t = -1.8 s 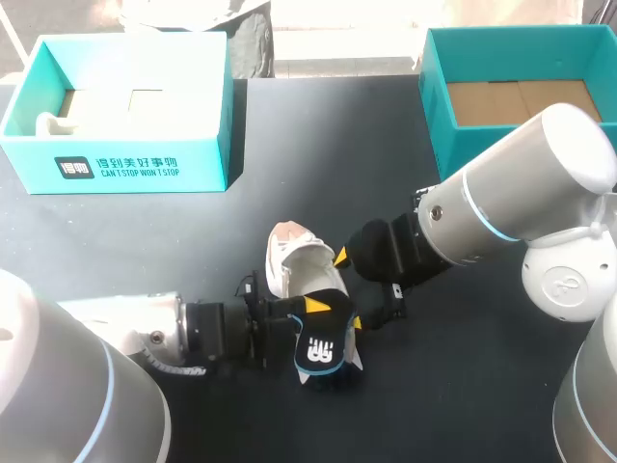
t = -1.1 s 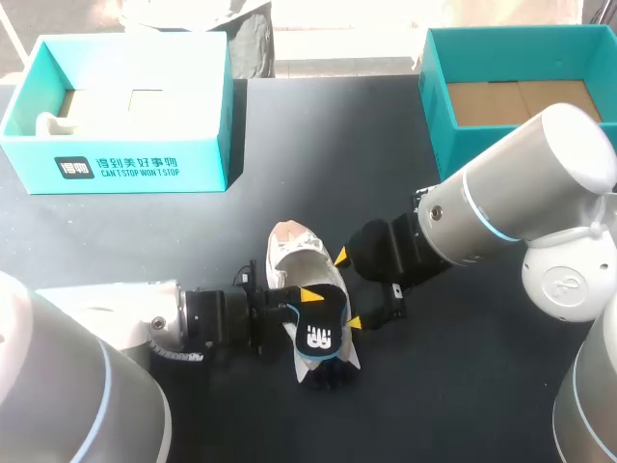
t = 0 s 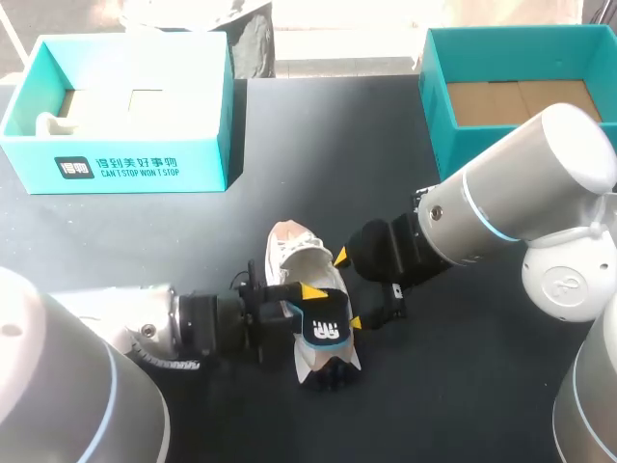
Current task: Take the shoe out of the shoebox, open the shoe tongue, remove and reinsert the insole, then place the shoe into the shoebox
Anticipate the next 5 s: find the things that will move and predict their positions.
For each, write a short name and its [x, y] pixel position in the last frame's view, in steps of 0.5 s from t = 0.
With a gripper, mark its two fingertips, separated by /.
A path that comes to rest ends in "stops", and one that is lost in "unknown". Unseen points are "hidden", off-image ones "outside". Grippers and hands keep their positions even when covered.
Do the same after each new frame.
black insole with blue edge: [320, 315] [317, 307] [314, 299] [318, 299] [315, 296] [313, 291] stops
robot's left gripper: [327, 299]/[328, 316] [321, 317]/[322, 321] [316, 304]/[316, 308] [324, 295]/[325, 316] [323, 317]/[323, 321] [314, 298]/[315, 305] [316, 293]/[318, 311] [313, 312]/[313, 315] [312, 299]/[313, 311] [312, 284]/[315, 310] [291, 287]/[294, 321]

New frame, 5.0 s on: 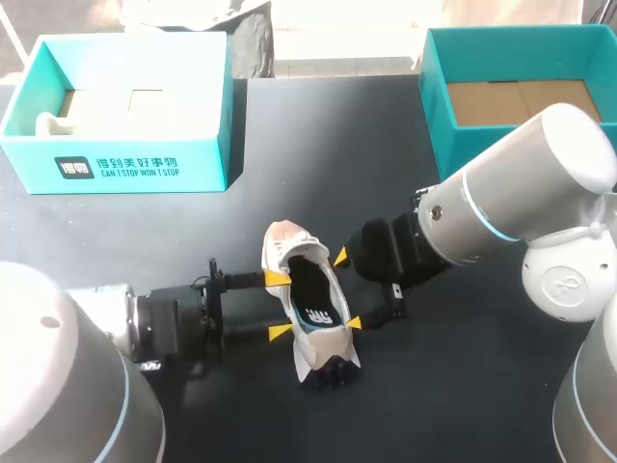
robot's left gripper: [291, 287]/[294, 321] [276, 258]/[271, 297] [290, 238]/[262, 286] [293, 236]/[255, 278] [293, 250]/[268, 263] [300, 287]/[299, 288] [310, 309]/[309, 310] [323, 319]/[322, 320] [314, 331]/[313, 331] [326, 340]/[325, 340] [319, 348]/[318, 348]
robot's right gripper: [350, 325]/[340, 272] [350, 325]/[340, 273] [377, 303]/[367, 251] [437, 257]/[422, 207] [471, 238]/[454, 186] stops

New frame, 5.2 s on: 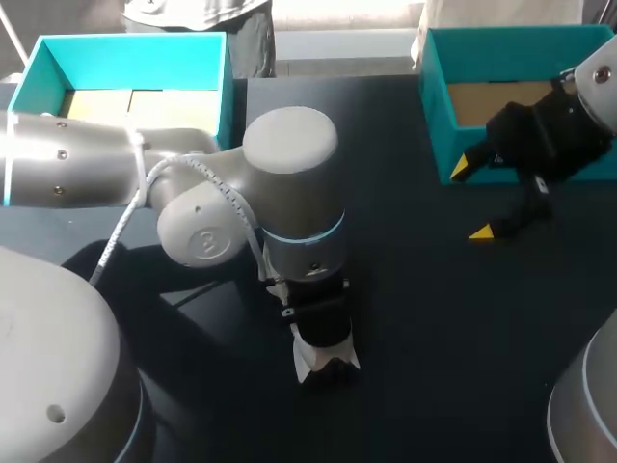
robot's left gripper: [322, 346]/[321, 346] [326, 310]/[326, 310] [320, 289]/[298, 298] [328, 287]/[278, 306] [339, 263]/[290, 285] [328, 239]/[278, 262] [316, 250]/[290, 259] [319, 263]/[291, 270] [323, 278]/[297, 284] [316, 294]/[305, 297] [318, 272]/[297, 285]

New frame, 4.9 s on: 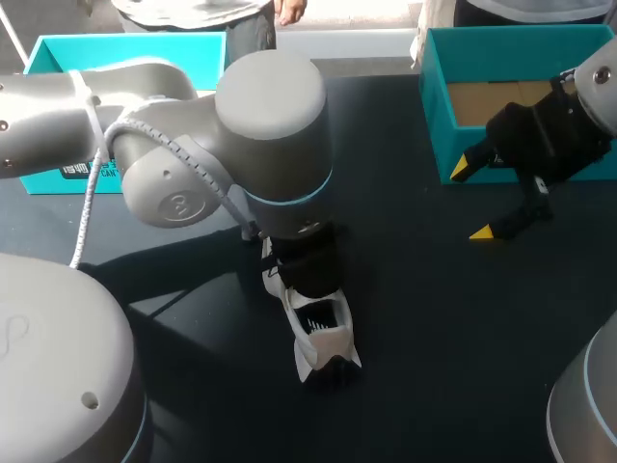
white and beige sneaker: [310, 301] [310, 301] [310, 301] [310, 301] [310, 301] [310, 301] [310, 295] [308, 287] [285, 212] [251, 170] [192, 139]
robot's left gripper: [316, 281]/[300, 288] [328, 261]/[283, 291] [325, 277]/[293, 325] [312, 285]/[307, 340] [321, 321]/[330, 375] [325, 335]/[337, 387] [325, 355]/[332, 384] [323, 359]/[324, 368] [295, 287]/[296, 296] [262, 240]/[262, 250] [195, 210]/[193, 219]

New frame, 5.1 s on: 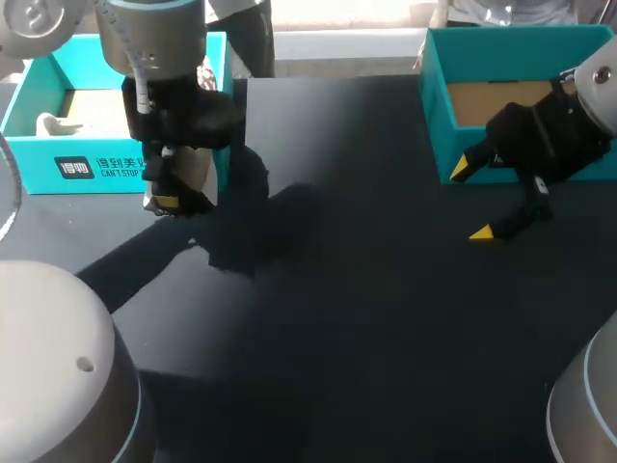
white and beige sneaker: [180, 133] [105, 95] [62, 78] [37, 57] [15, 37] [21, 21] [32, 20] [50, 22] [69, 32] [83, 42] [92, 48]
robot's left gripper: [178, 200]/[176, 209] [77, 156]/[73, 164] [50, 148]/[46, 156] [9, 123]/[4, 131] [1, 89]/outside [17, 72]/[14, 78] [17, 71]/[12, 77] outside outside [0, 54]/outside [6, 57]/outside

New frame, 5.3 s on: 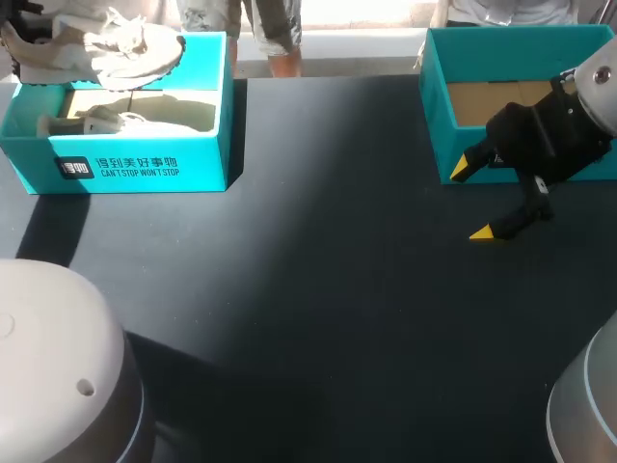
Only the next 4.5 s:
white and beige sneaker: [97, 51] [108, 57] [119, 69] [130, 86] [136, 95] stops
robot's left gripper: [15, 48]/[5, 46] [35, 52]/[26, 50] [49, 69]/[41, 67] [63, 91]/[54, 90] [73, 102]/[62, 101] [78, 94]/[59, 91] [87, 90]/[53, 85] [76, 66]/[39, 64] [69, 74]/[25, 70] [63, 107]/[29, 103]

